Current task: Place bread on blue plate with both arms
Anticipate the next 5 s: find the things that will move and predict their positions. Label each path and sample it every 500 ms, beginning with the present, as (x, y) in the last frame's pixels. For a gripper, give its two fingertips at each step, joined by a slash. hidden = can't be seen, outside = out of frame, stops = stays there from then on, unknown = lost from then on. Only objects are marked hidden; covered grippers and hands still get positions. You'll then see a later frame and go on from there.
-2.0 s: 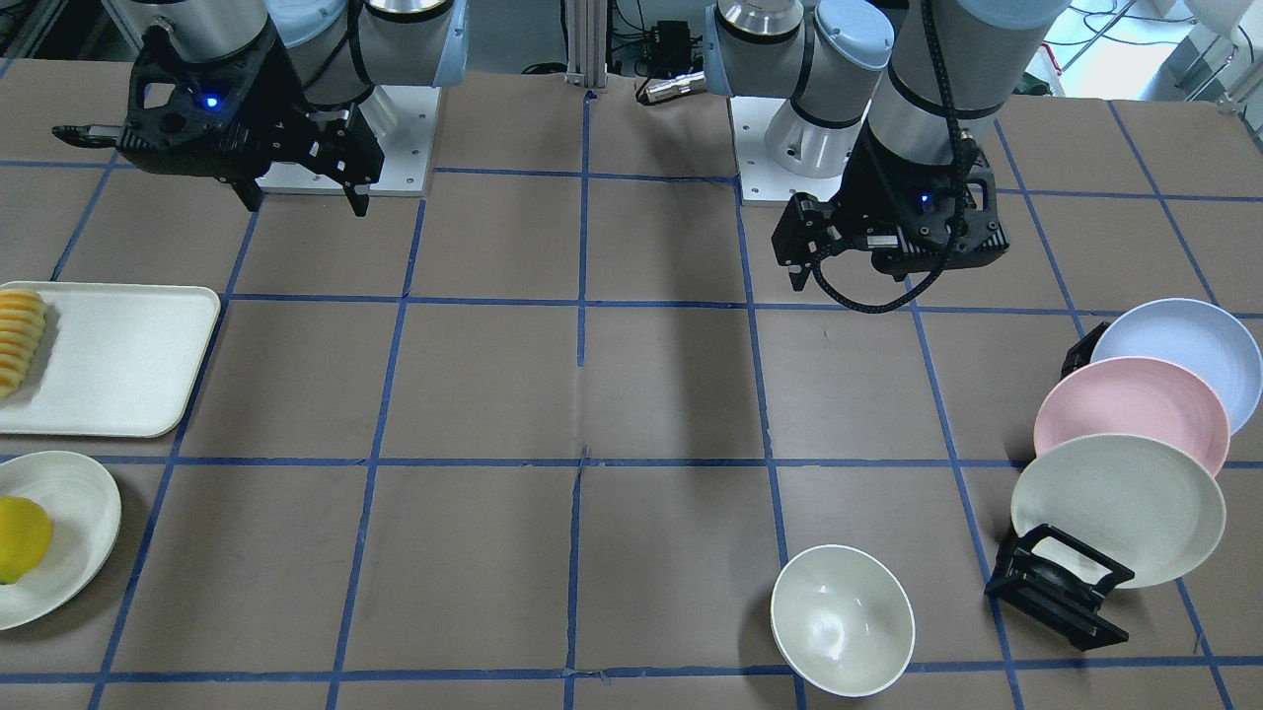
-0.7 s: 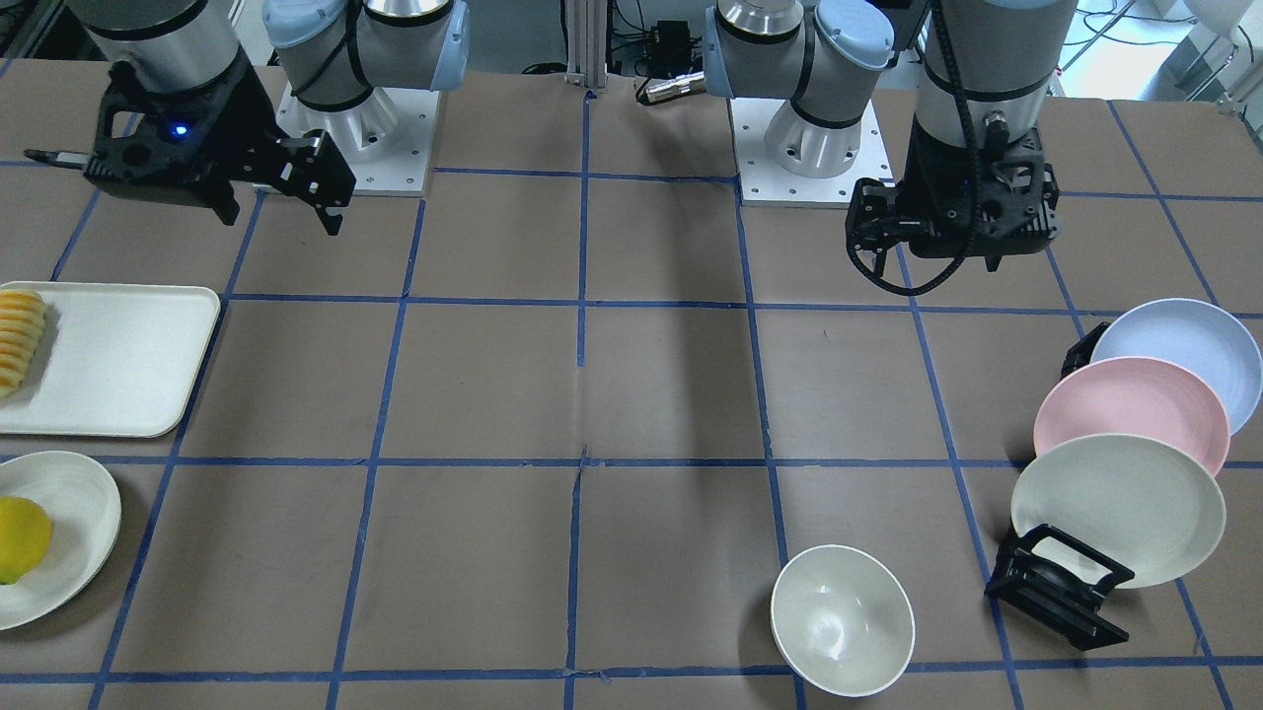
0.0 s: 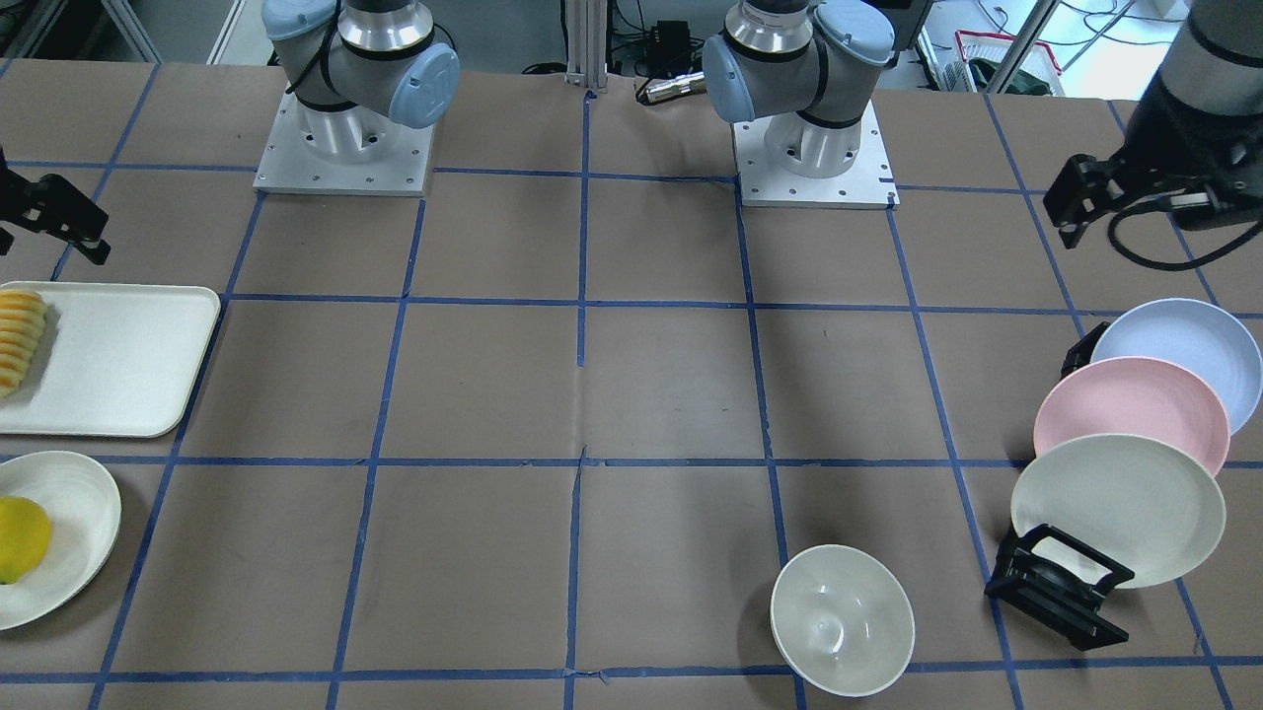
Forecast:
striped yellow bread: (8, 343) (8, 343) (8, 343) (8, 343) (8, 343) (9, 345) (13, 352) (18, 360) (27, 368) (68, 376) (110, 385)
robot's left gripper: (1171, 224)/(1068, 242) outside/(1198, 227) outside/(1250, 263) outside (1259, 259)/(1225, 310) (1243, 266)/(1218, 320) (1229, 282)/(1205, 335) (1219, 298)/(1200, 344) (1212, 305)/(1199, 337) (1211, 309)/(1202, 330) (1206, 312)/(1203, 319)
robot's right gripper: (105, 258)/(16, 248) (36, 267)/outside (3, 309)/outside (15, 333)/outside (32, 343)/outside (36, 343)/outside (3, 335)/outside outside (40, 372)/(27, 372) (98, 388)/(86, 388) (109, 389)/(97, 389)

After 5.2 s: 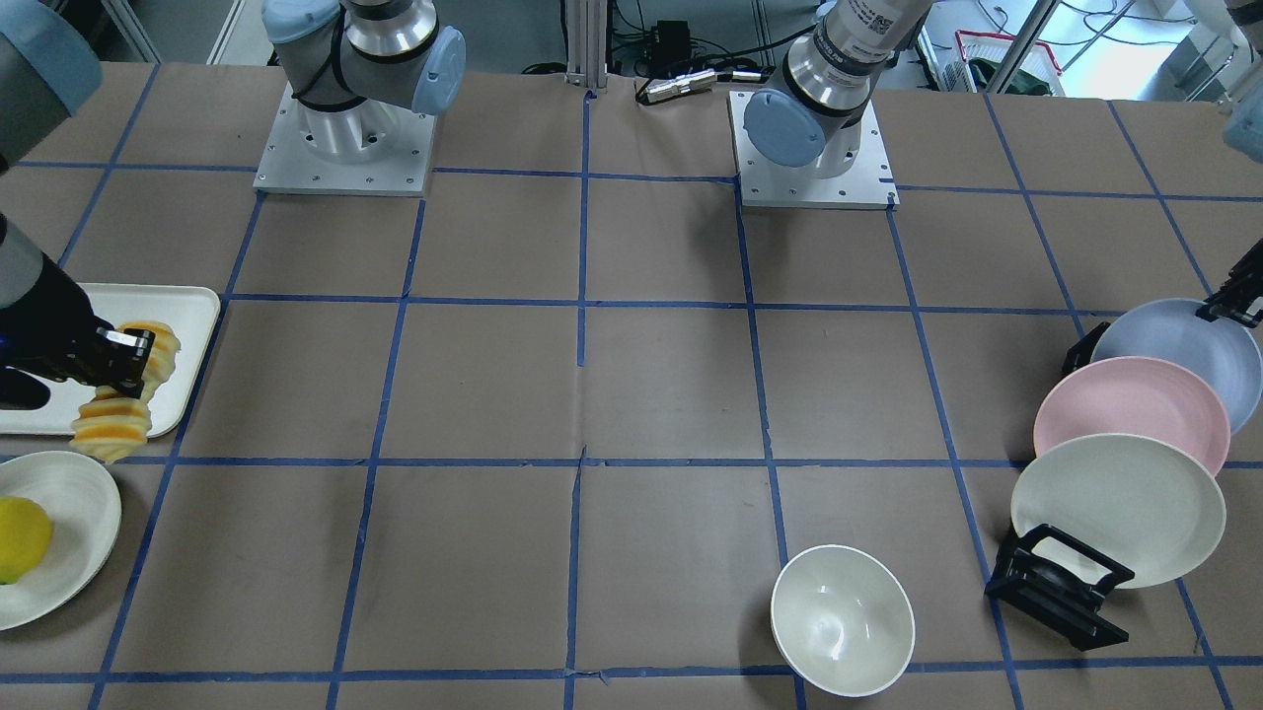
striped yellow bread: (126, 389) (209, 379) (270, 372) (315, 366) (345, 363) (342, 365) (336, 366) (328, 368) stops
blue plate: (1176, 367) (1176, 357) (1199, 332) (1238, 296) (1261, 281) (1235, 314) (1110, 381) (940, 420) (749, 434) (692, 453) (635, 471)
robot's left gripper: (1206, 313)/(1205, 315) (1206, 307)/(1206, 307) (1234, 289)/(1234, 289) outside outside outside (1217, 332)/(1217, 332) (1009, 395)/(1009, 395) (823, 433)/(823, 433) (714, 469)/(714, 469) (666, 494)/(666, 494)
robot's right gripper: (138, 391)/(126, 391) (221, 381)/(209, 380) (299, 371)/(288, 371) (356, 363)/(345, 362) (357, 365)/(346, 364) (355, 366)/(344, 365) (347, 369)/(336, 367) (340, 370)/(329, 369) stops

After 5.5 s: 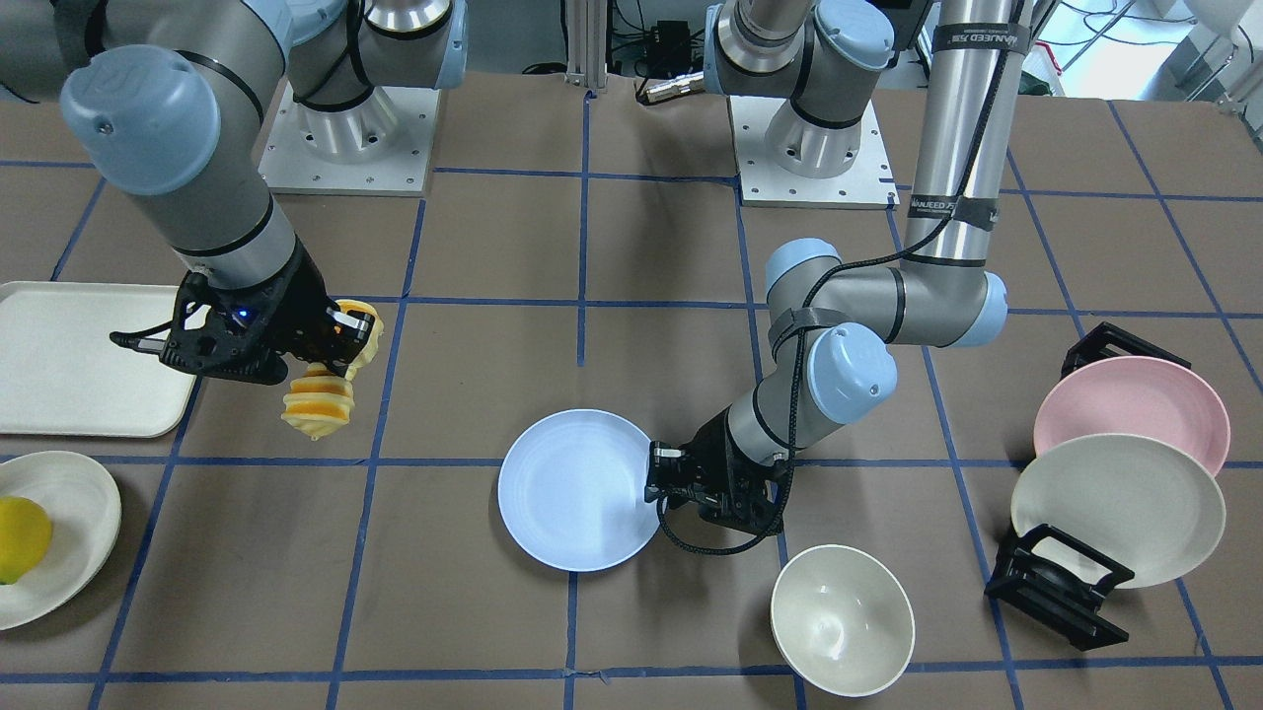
striped yellow bread: (330, 369) (399, 401) (467, 432) (508, 450) (548, 468) (579, 481) stops
robot's left gripper: (660, 499)/(655, 497) (703, 498)/(639, 485) (754, 466)/(680, 456) (843, 367)/(759, 370) (897, 317)/(803, 326) (908, 293)/(812, 301) (909, 284)/(811, 285) stops
robot's right gripper: (342, 370)/(331, 369) (362, 398)/(351, 397) (477, 431)/(466, 430) (559, 452)/(549, 451) (582, 472)/(572, 471) (591, 479)/(582, 477) (599, 479)/(581, 477) (625, 480)/(556, 472) (625, 478)/(551, 470) (549, 442)/(467, 430) (401, 337)/(309, 322)

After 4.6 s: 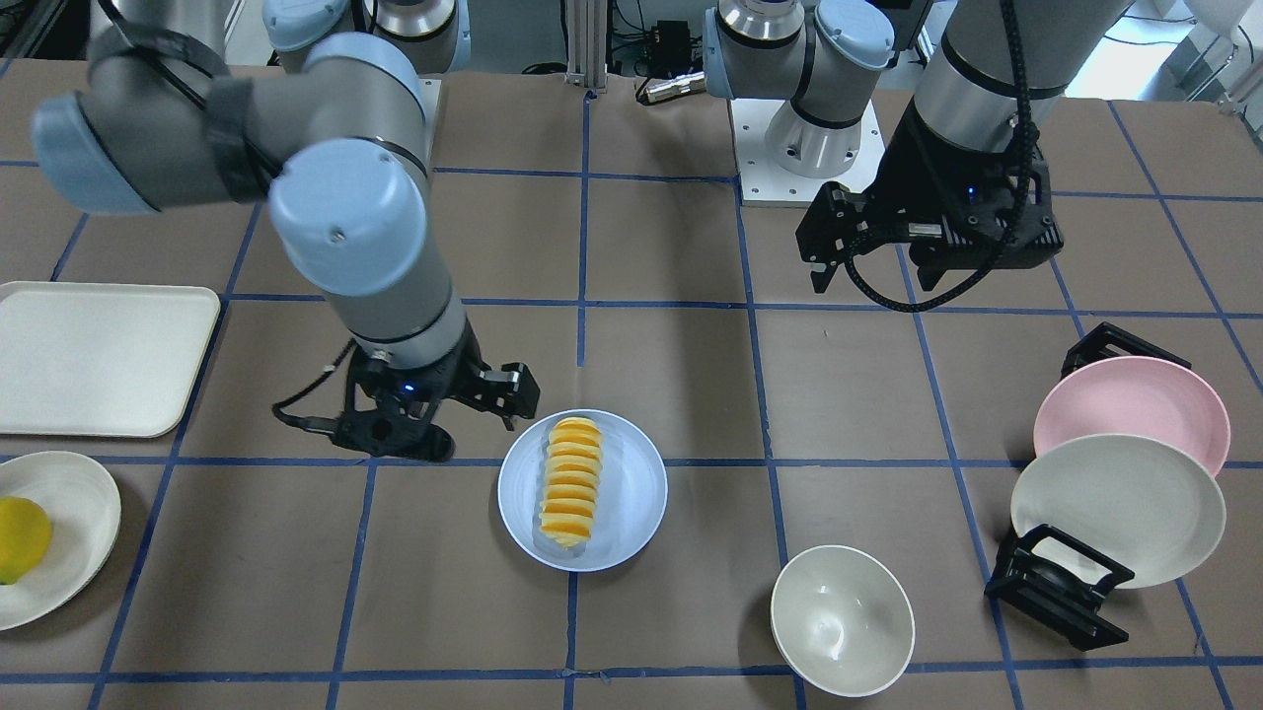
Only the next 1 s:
robot's right gripper: (509, 419)/(424, 407) (373, 303)/(279, 288) (353, 270)/(259, 256)

